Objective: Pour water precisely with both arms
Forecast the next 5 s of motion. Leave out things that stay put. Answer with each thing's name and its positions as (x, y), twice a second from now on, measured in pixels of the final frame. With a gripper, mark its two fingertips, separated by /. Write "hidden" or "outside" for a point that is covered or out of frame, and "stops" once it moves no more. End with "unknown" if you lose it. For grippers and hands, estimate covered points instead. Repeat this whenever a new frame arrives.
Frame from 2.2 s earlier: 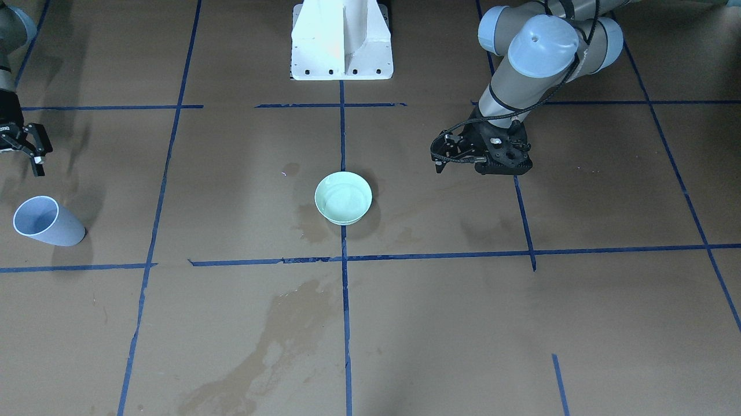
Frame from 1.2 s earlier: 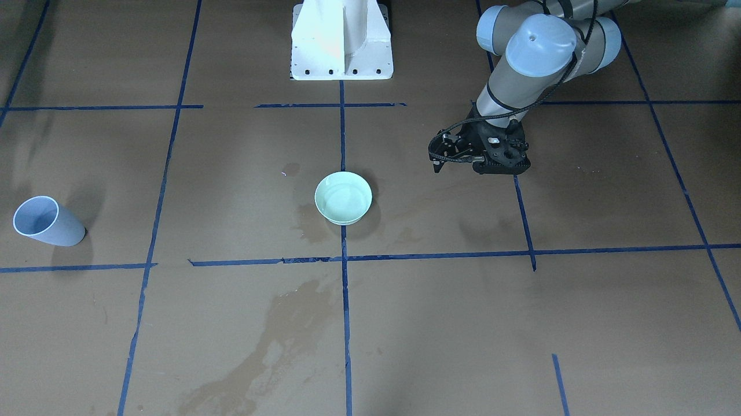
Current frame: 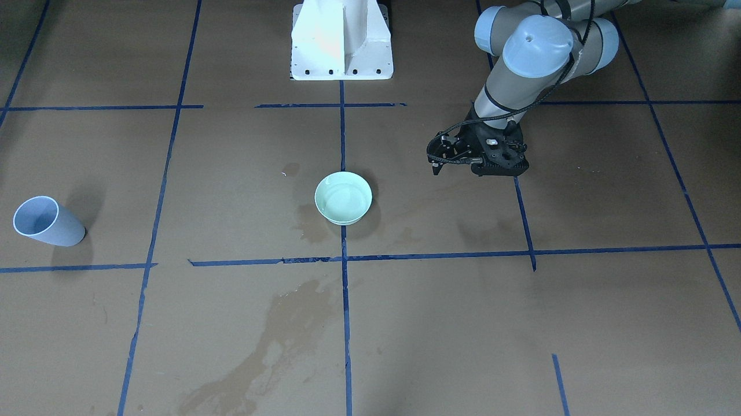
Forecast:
pale green bowl: (344, 198) (344, 198) (344, 198) (344, 198) (344, 198) (344, 198) (343, 198) (342, 199) (425, 196) (512, 194) (579, 191)
robot's left gripper: (475, 175)/(434, 174) (472, 176)/(431, 175) (453, 176)/(412, 178) (407, 182)/(368, 189) (383, 190)/(346, 199) (378, 189)/(347, 197) (365, 194)/(358, 196) (363, 197)/(362, 197) (400, 199)/(399, 199) (500, 207)/(499, 207) (620, 191)/(619, 191)

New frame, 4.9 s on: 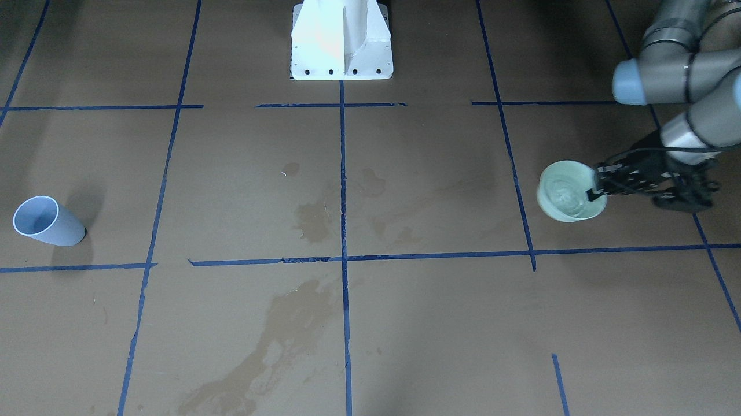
pale green bowl: (572, 192) (595, 191) (619, 189) (631, 189) (620, 189) (609, 190) stops
robot's left gripper: (588, 200)/(587, 199) (651, 176)/(649, 176) (657, 188)/(656, 188) (644, 194)/(643, 194) (627, 194)/(626, 194) (627, 194)/(616, 193) (648, 196)/(617, 191) (693, 199)/(658, 193) outside/(718, 182) outside outside

